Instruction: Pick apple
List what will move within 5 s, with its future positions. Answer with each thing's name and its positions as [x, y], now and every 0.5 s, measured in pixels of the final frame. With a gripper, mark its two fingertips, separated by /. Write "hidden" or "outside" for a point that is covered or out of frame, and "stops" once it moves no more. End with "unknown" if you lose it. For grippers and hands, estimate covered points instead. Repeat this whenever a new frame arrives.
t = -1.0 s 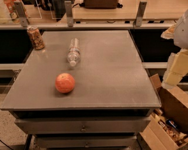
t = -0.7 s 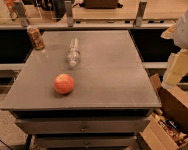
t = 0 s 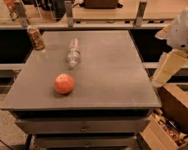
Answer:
robot gripper with yellow fingers: [156, 86]/[156, 36] [137, 84]/[139, 40] [124, 83]/[127, 43] [110, 84]/[116, 45] [95, 91]/[102, 49] [79, 99]/[87, 55] [63, 107]/[71, 60] [59, 109]/[66, 64] [57, 110]/[64, 67] [58, 106]/[64, 70] [60, 98]/[65, 79]

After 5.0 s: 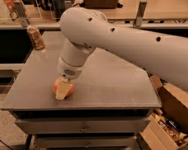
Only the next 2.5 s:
red apple: [63, 87] [65, 86] [66, 86] [68, 84] [73, 80] [76, 71]
robot gripper with yellow fingers: [60, 98]/[65, 79] [62, 97]/[67, 78] [62, 97]/[67, 78] [64, 96]/[69, 76] [68, 93]/[74, 72] [71, 84]/[77, 64]

